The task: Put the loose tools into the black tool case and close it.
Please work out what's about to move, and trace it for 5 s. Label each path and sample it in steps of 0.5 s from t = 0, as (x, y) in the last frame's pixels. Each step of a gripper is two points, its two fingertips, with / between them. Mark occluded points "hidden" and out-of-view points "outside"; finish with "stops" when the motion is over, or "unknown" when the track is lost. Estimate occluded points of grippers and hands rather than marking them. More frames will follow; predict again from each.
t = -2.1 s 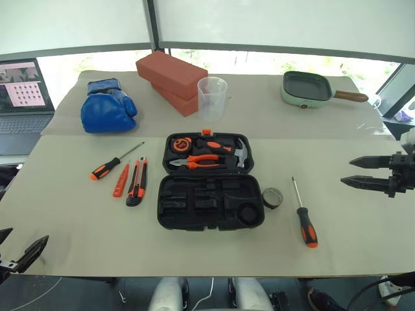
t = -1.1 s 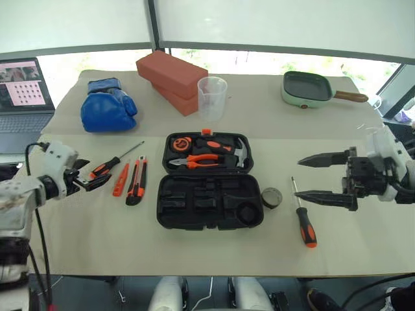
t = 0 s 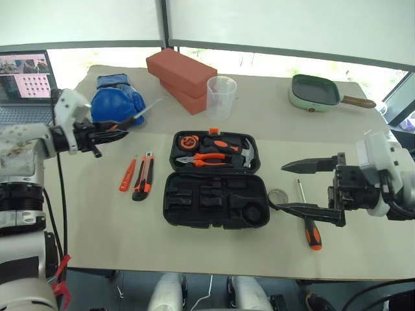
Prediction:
black and orange screwdriver: (128, 122) (203, 171) (203, 178) stops
black and orange screwdriver: (307, 219) (307, 219) (307, 219) (307, 219) (307, 219) (307, 219) (307, 219) (307, 219) (309, 216) (283, 189) (245, 159)
left gripper: (122, 124)/(129, 132) (192, 168)/(193, 178) (195, 167)/(196, 184) (199, 162)/(199, 182) (205, 174)/(204, 178) (202, 171)/(201, 175) (198, 151)/(198, 163) (208, 166)/(202, 195) (211, 162)/(207, 192) (192, 164)/(194, 195) (165, 175)/(173, 207)
right gripper: (281, 168)/(275, 205) (281, 172)/(273, 206) (281, 169)/(271, 202) (280, 169)/(268, 201) (280, 170)/(269, 202) (288, 176)/(274, 204) (318, 192)/(297, 211) (327, 223)/(301, 232) (318, 222)/(302, 226) (289, 191)/(282, 198) (254, 156)/(250, 169)

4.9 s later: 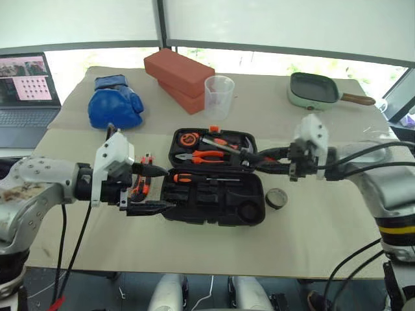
black and orange screwdriver: (246, 155) (237, 174) (226, 178) (226, 189) (225, 190) (223, 190) (223, 190) (222, 190) (223, 190) stops
left gripper: (169, 173)/(176, 205) (152, 183)/(161, 214) (154, 174)/(165, 205) (155, 171)/(165, 202) (155, 168)/(166, 199) (155, 168)/(165, 199) (130, 176)/(146, 201) (98, 187)/(116, 199) (109, 181)/(111, 183) (126, 172)/(128, 176) (126, 169)/(128, 173)
right gripper: (257, 154)/(252, 166) (245, 168)/(244, 180) (231, 172)/(231, 185) (228, 177)/(229, 190) (218, 176)/(218, 185) (216, 185)/(217, 188) (222, 174)/(222, 183) (234, 158)/(232, 182) (239, 157)/(234, 192) (245, 159)/(236, 193) (246, 159)/(237, 193)

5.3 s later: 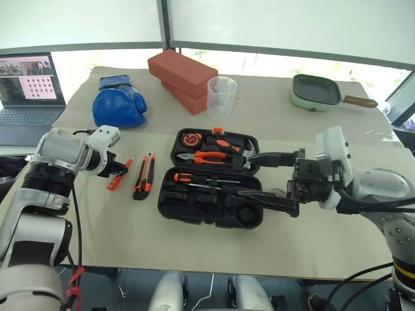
orange voltage tester pen: (121, 174) (120, 160) (174, 177) (190, 186) (192, 190) (191, 191) (192, 191) (192, 192) (188, 192) (190, 192) (192, 191)
left gripper: (126, 168)/(128, 172) (126, 154)/(128, 157) (180, 174)/(179, 179) (194, 180)/(190, 191) (196, 181)/(187, 199) (189, 177)/(186, 193) (192, 183)/(190, 191) (194, 187)/(193, 190) (183, 180)/(186, 187) (126, 183)/(142, 193) (116, 181)/(131, 190)
right gripper: (247, 159)/(238, 193) (248, 179)/(241, 213) (251, 189)/(243, 224) (253, 186)/(243, 220) (256, 182)/(243, 213) (256, 182)/(244, 213) (257, 183)/(245, 213) (258, 182)/(246, 211) (253, 178)/(241, 208) (238, 175)/(231, 206) (232, 177)/(227, 208)

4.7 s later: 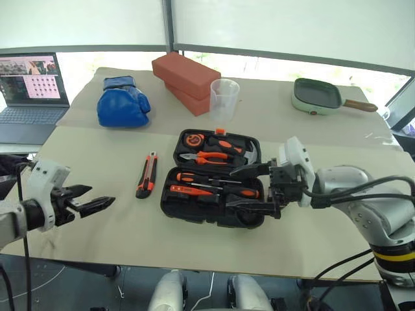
orange and black utility knife: (147, 176) (146, 176) (138, 175) (156, 162) (191, 203) (194, 210) stops
left gripper: (92, 188)/(115, 198) (131, 177)/(142, 184) (148, 167)/(150, 171) (162, 156)/(164, 162) (194, 196)/(189, 210) (198, 202)/(196, 218) (196, 192)/(193, 214) (195, 195)/(193, 207) (193, 204)/(191, 208) (192, 200)/(191, 208) (185, 161)/(187, 187)
right gripper: (230, 174)/(226, 205) (234, 179)/(227, 210) (237, 181)/(228, 211) (248, 198)/(242, 233) (247, 204)/(240, 240) (249, 202)/(240, 236) (250, 199)/(240, 233) (252, 198)/(241, 231) (253, 198)/(242, 231) (264, 199)/(253, 230) (329, 215)/(311, 237)

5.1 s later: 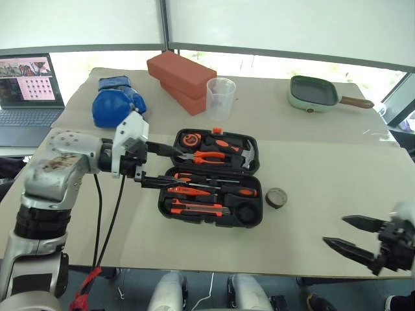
black and orange screwdriver: (200, 179) (200, 179) (200, 179) (200, 179) (200, 179) (200, 179) (201, 181) (202, 183) (202, 190) (202, 212) (204, 215)
black and orange screwdriver: (228, 190) (228, 190) (228, 190) (228, 190) (228, 190) (228, 190) (229, 191) (231, 192) (232, 199) (233, 224) (235, 225)
orange voltage tester pen: (190, 191) (190, 191) (190, 191) (190, 191) (190, 191) (190, 191) (191, 193) (192, 196) (192, 204) (190, 228) (193, 232)
orange and black utility knife: (196, 209) (195, 209) (196, 209) (196, 209) (196, 209) (196, 209) (198, 211) (200, 213) (200, 222) (198, 250) (203, 254)
roll of black tape: (276, 198) (276, 198) (281, 198) (266, 197) (252, 207) (247, 214) (249, 214) (252, 215) (255, 223) (257, 253) (262, 252)
black tool case: (211, 179) (211, 179) (211, 179) (211, 179) (211, 179) (211, 179) (213, 180) (214, 182) (215, 189) (214, 213) (218, 215)
left gripper: (184, 154)/(187, 183) (196, 150)/(200, 185) (194, 157)/(198, 191) (193, 165)/(194, 201) (194, 167)/(195, 203) (193, 166)/(195, 201) (184, 173)/(185, 199) (173, 183)/(173, 197) (163, 196)/(162, 201) (153, 213)/(155, 220) (143, 189)/(156, 201)
right gripper: (342, 218)/(322, 238) (296, 192)/(287, 216) (275, 198)/(269, 205) (261, 199)/(255, 205) (248, 210)/(240, 217) (241, 208)/(241, 226) (247, 203)/(247, 222) (258, 198)/(258, 209) (267, 199)/(268, 204) (274, 218)/(273, 225) (286, 195)/(277, 209)

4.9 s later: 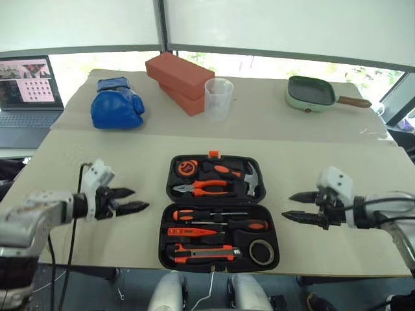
black and orange screwdriver: (204, 214) (204, 216) (204, 216) (204, 211) (206, 189) (203, 191) hidden hidden hidden hidden hidden
black and orange screwdriver: (235, 224) (235, 226) (235, 226) (235, 220) (235, 197) (232, 201) hidden hidden hidden hidden hidden
orange voltage tester pen: (193, 232) (193, 234) (193, 234) (193, 227) (197, 204) (193, 205) hidden hidden hidden hidden hidden
orange and black utility knife: (203, 253) (203, 256) (203, 256) (204, 248) (206, 222) (200, 224) hidden hidden hidden hidden hidden
roll of black tape: (261, 252) (263, 254) (263, 254) (262, 246) (259, 220) (254, 225) hidden hidden hidden hidden hidden
black tool case: (218, 214) (218, 216) (218, 216) (218, 209) (220, 177) (219, 183) (213, 211) (215, 212) (217, 200) stops
left gripper: (135, 192)/(149, 205) (178, 180)/(182, 184) (172, 183)/(174, 187) (171, 179)/(172, 183) (174, 157)/(174, 161) (167, 163)/(170, 167) (108, 203)/(126, 217) (158, 165)/(160, 168) (171, 186)/(170, 190) (196, 189)/(195, 193) (211, 191)/(209, 195)
right gripper: (289, 198)/(281, 214) (271, 179)/(260, 187) (265, 183)/(261, 188) (263, 180)/(259, 184) (267, 160)/(265, 164) (270, 170)/(267, 174) (298, 238)/(293, 259) (261, 246)/(259, 250) (265, 205)/(263, 208) (251, 216)/(248, 220) (240, 226)/(238, 230)

